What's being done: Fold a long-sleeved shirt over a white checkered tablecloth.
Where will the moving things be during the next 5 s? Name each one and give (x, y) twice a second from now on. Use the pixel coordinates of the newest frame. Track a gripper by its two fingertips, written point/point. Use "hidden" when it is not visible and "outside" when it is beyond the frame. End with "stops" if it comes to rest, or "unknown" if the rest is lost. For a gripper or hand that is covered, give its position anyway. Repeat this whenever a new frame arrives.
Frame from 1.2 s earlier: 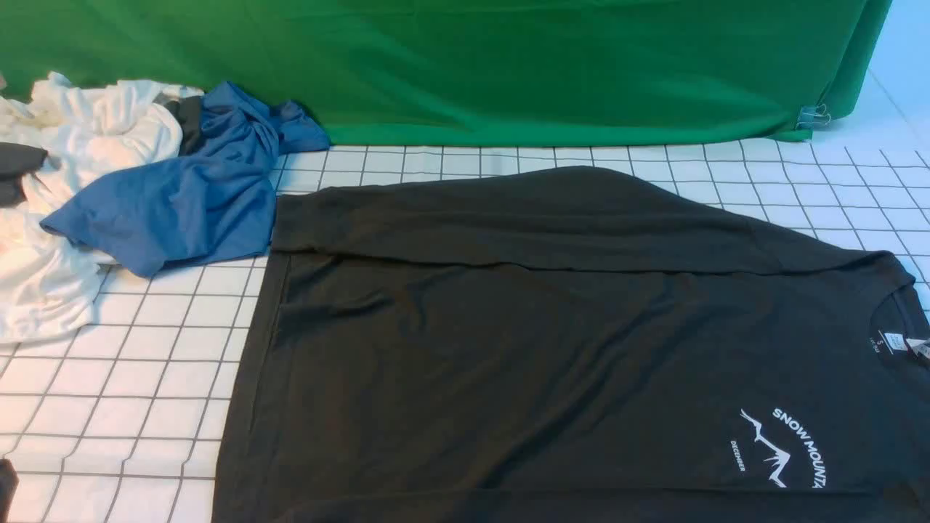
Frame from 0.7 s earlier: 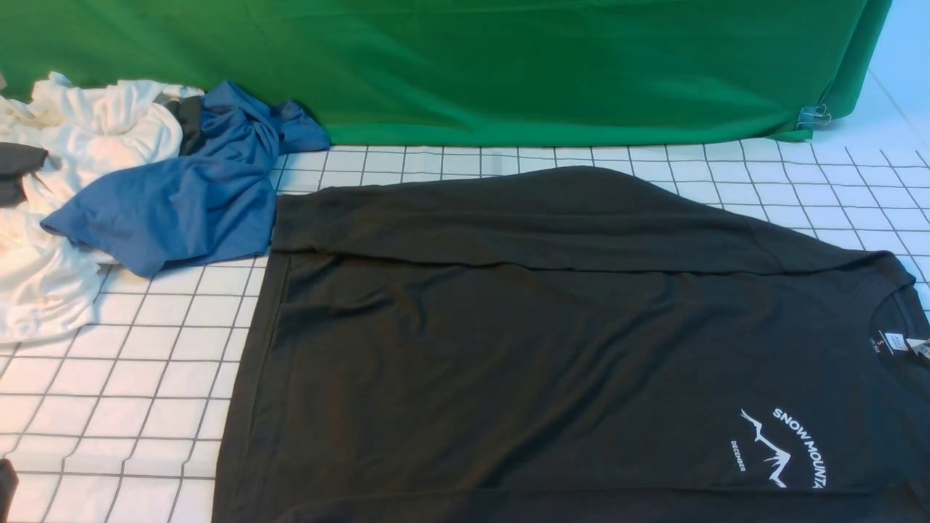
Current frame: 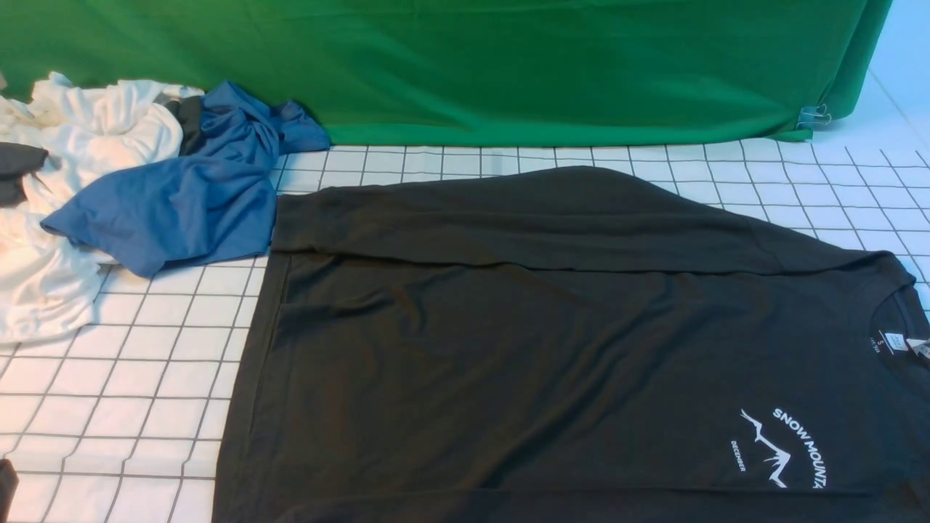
robot's left gripper: outside outside outside (7, 444)/(7, 443) outside (72, 387)/(73, 388) (200, 483)/(216, 504) (262, 481)/outside (260, 521)/outside outside outside
robot's right gripper: outside outside outside outside outside outside (883, 391)/(885, 389) (873, 430)/(875, 429) (859, 395)/(861, 393) (856, 385)/(858, 383) (856, 385)/(858, 383)

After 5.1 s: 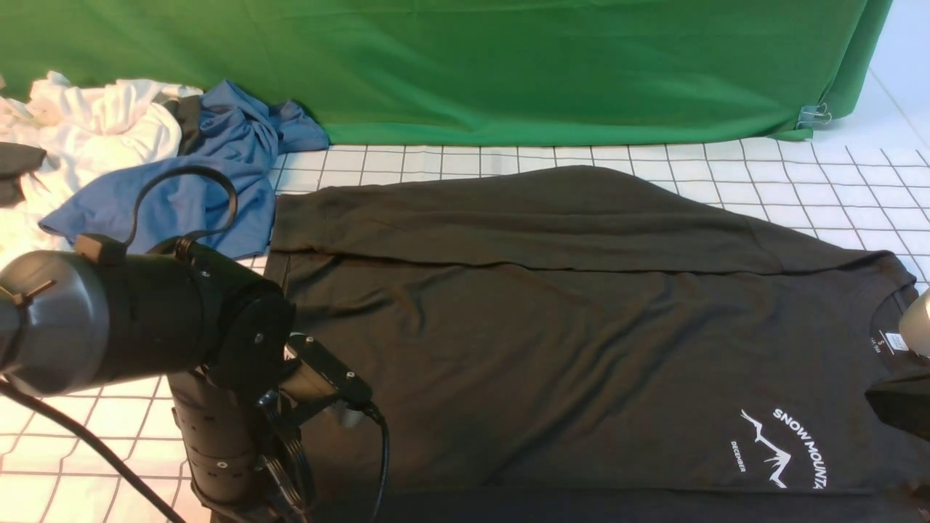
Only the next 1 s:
robot's left gripper: outside (262, 522)/outside (276, 439)/(277, 440)

